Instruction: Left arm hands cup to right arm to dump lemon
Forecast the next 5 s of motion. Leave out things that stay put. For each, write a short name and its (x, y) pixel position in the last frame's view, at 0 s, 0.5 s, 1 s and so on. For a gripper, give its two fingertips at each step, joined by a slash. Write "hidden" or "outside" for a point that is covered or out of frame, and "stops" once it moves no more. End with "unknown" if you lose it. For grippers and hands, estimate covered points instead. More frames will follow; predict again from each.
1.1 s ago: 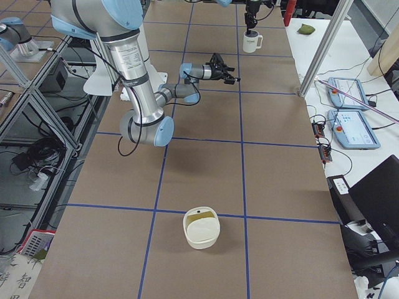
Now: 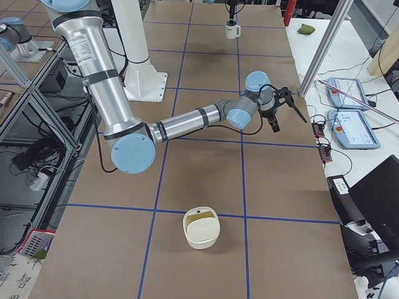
white mug: (232, 30) (228, 31) (225, 31) (221, 32) stops
robot's left gripper: (231, 24)/(231, 24) (224, 23)/(224, 24) (221, 25)/(221, 25) (220, 26)/(220, 26) (221, 25)/(220, 28) (225, 14)/(224, 19) (228, 1)/(227, 7) stops
robot's right gripper: (270, 117)/(276, 131) (243, 140)/(249, 155) (233, 149)/(238, 165) (232, 149)/(237, 165) (232, 148)/(237, 165) (230, 153)/(235, 169) (228, 165)/(229, 184) (227, 172)/(225, 193) (230, 169)/(227, 190) (231, 171)/(228, 190) (226, 173)/(225, 193)

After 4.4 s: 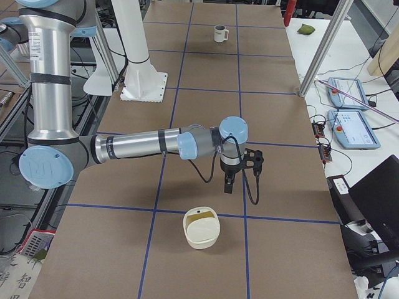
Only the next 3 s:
robot's right gripper: (231, 170)/(229, 190) (226, 173)/(226, 193) (224, 172)/(224, 192) stops

